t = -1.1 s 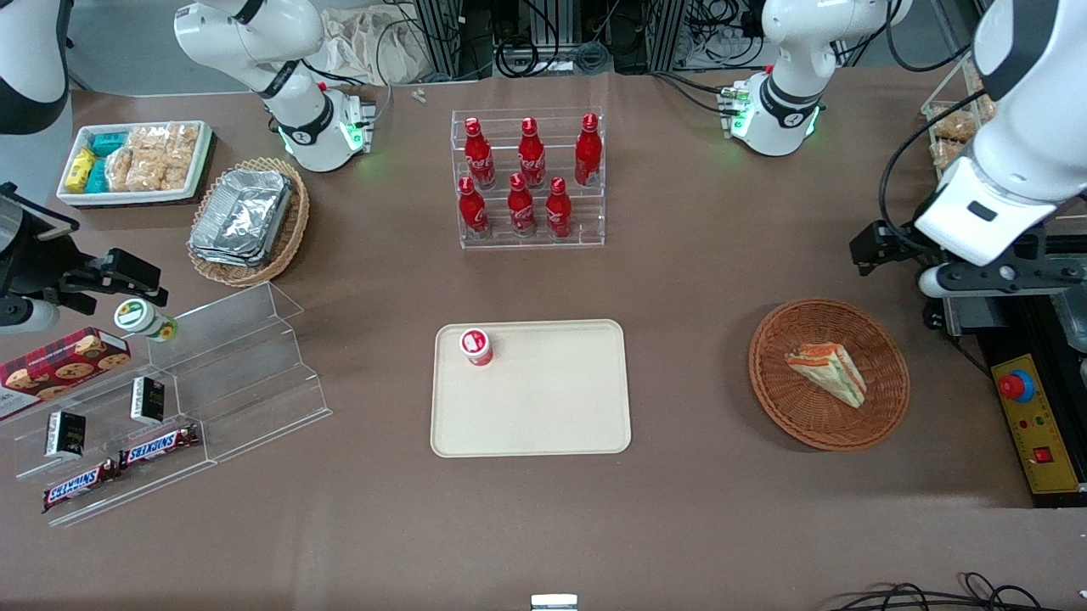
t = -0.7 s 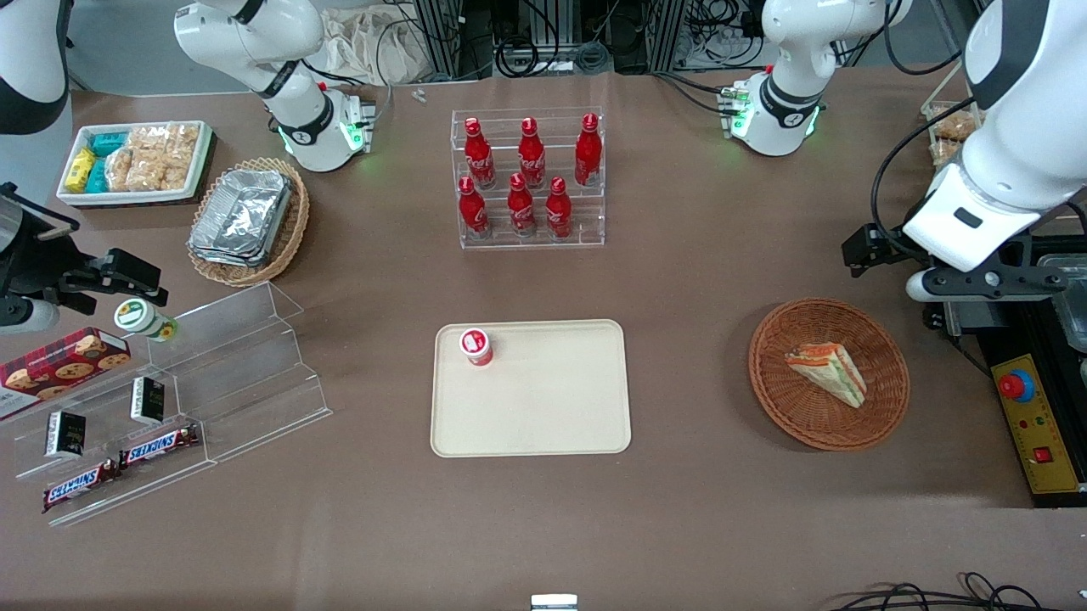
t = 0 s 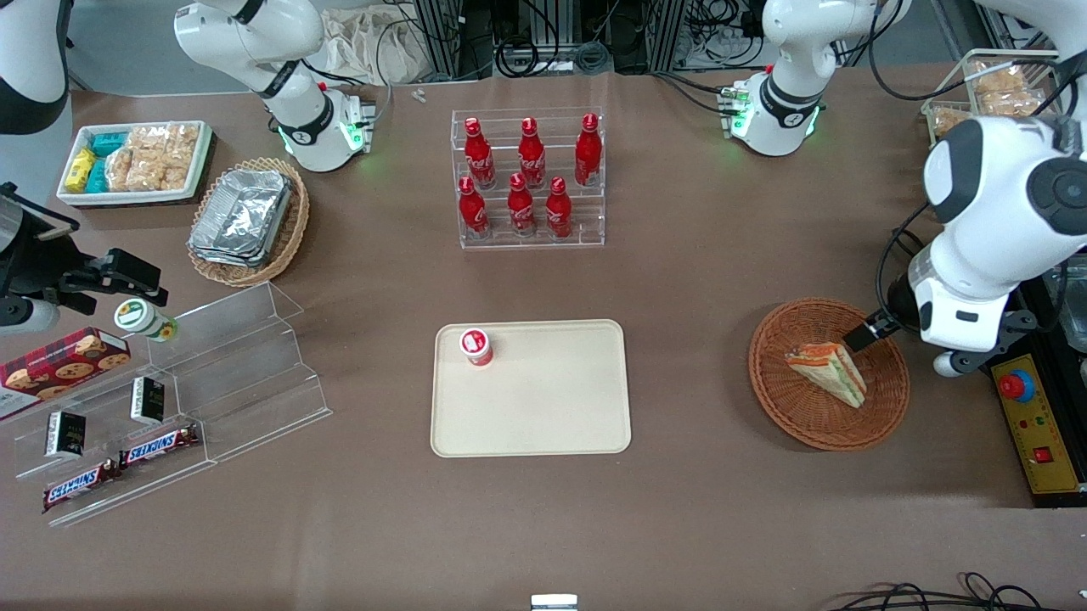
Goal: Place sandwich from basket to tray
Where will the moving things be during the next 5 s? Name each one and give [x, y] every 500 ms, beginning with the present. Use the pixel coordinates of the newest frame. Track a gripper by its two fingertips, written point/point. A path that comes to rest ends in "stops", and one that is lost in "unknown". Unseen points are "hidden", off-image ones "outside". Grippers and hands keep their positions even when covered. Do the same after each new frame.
wrapped triangular sandwich: [827, 372] [827, 372] [827, 372] [828, 371] [829, 370] [840, 374] [878, 345] [795, 320] [683, 361] [619, 384] [606, 388]
gripper: [853, 347]/[898, 318] [844, 376]/[870, 336] [849, 385]/[869, 345] [836, 385]/[855, 346] [827, 382]/[843, 350] [840, 381]/[845, 369] [891, 352]/[897, 343] [795, 310]/[806, 307] [658, 352]/[669, 351] [603, 355]/[612, 356] [596, 372]/[606, 372]

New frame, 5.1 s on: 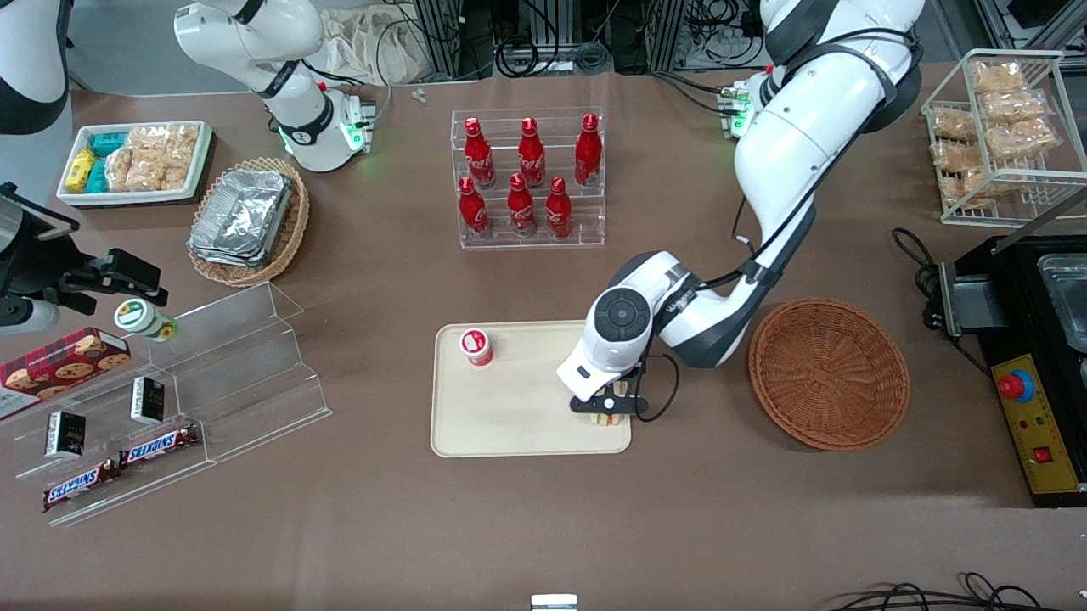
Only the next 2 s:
gripper: [598, 378]/[607, 378] [583, 386]/[621, 386] [636, 380]/[692, 374] [739, 359]/[799, 338] [860, 311]/[916, 289]

